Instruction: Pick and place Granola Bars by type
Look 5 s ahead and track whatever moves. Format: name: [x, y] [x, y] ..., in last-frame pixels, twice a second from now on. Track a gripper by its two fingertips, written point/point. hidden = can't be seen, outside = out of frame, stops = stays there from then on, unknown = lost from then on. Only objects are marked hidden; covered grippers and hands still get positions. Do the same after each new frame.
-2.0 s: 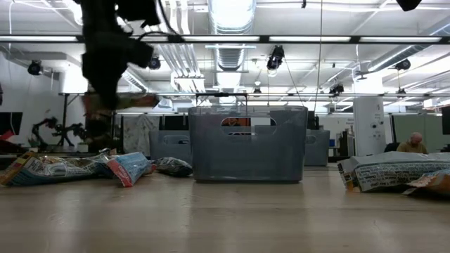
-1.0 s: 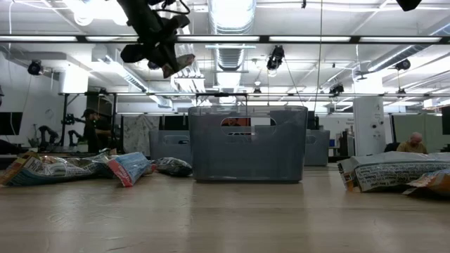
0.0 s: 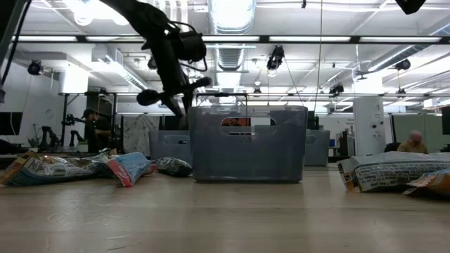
red-brown wrapped granola bar: [183, 123] [181, 129] [181, 151] [181, 156] stops
robot's left gripper: [183, 123]/[187, 122] [180, 130]/[184, 129] [176, 131]/[186, 129] [177, 132]/[187, 129] [177, 131]/[183, 130] [184, 123]/[184, 123] [201, 78]/[201, 78] [200, 59]/[200, 59] [207, 24]/[207, 24] [203, 7]/[203, 7] outside

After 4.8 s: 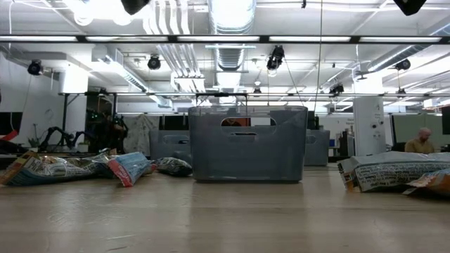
robot's right gripper: outside outside outside outside outside outside outside/[350, 20] [388, 37]/[364, 57] [398, 82]/[369, 96] [426, 127]/[391, 136] [431, 145]/[394, 153]

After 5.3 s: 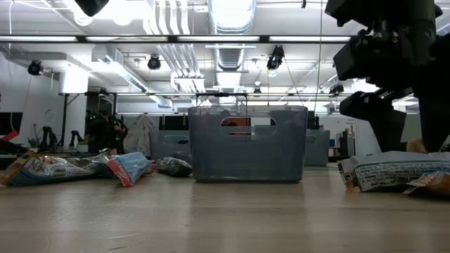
robot's right gripper: [430, 152]/[392, 158] [439, 167]/[399, 171] [448, 179]/[409, 180] [448, 183]/[409, 183] [449, 189]/[411, 188] [442, 187]/[410, 186] [444, 187]/[412, 186] [445, 187]/[413, 186] [445, 187]/[413, 186] [445, 187]/[413, 186] outside/[417, 187]

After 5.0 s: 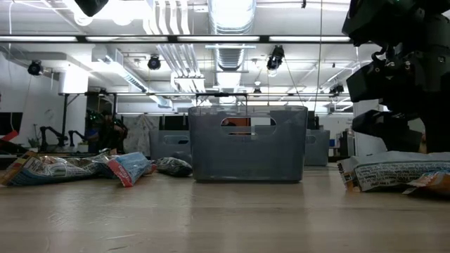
blue wrapped granola bar: hidden hidden hidden hidden hidden hidden hidden [349, 94] [307, 61] [276, 47] [259, 71]
robot's right gripper: outside/[417, 187] outside/[422, 188] outside/[427, 188] [446, 188]/[432, 188] [441, 185]/[431, 185] [431, 177]/[421, 177] [418, 158]/[409, 160] [362, 99]/[357, 102] [315, 69]/[312, 73] [280, 43]/[280, 49] [258, 73]/[262, 78]

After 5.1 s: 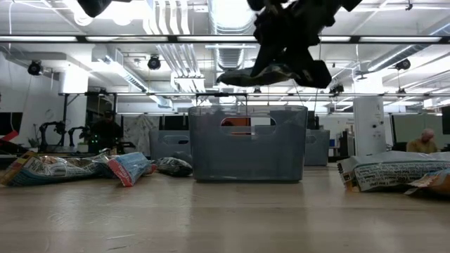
blue wrapped granola bar: [256, 76] [252, 79] [249, 83] [241, 110] [233, 142] [226, 168] stops
robot's left gripper: [131, 1]/[131, 1] [133, 4]/[133, 4] [133, 6]/[133, 6] [133, 6]/[133, 5] [133, 5]/[133, 5] [133, 6]/[133, 5] [134, 6]/[134, 6] [133, 6]/[133, 6] [134, 6]/[134, 6] [139, 2]/[139, 2] outside
robot's right gripper: [255, 78]/[260, 84] [246, 80]/[252, 85] [244, 84]/[249, 89] [247, 89]/[252, 94] [210, 93]/[222, 107] [218, 86]/[236, 105] [259, 44]/[270, 61] [287, 30]/[291, 40] [310, 5]/[310, 5] outside outside

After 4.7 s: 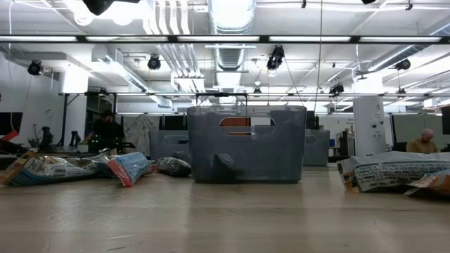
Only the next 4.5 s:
robot's left gripper: [139, 2]/[139, 2] outside outside outside outside outside outside outside outside outside

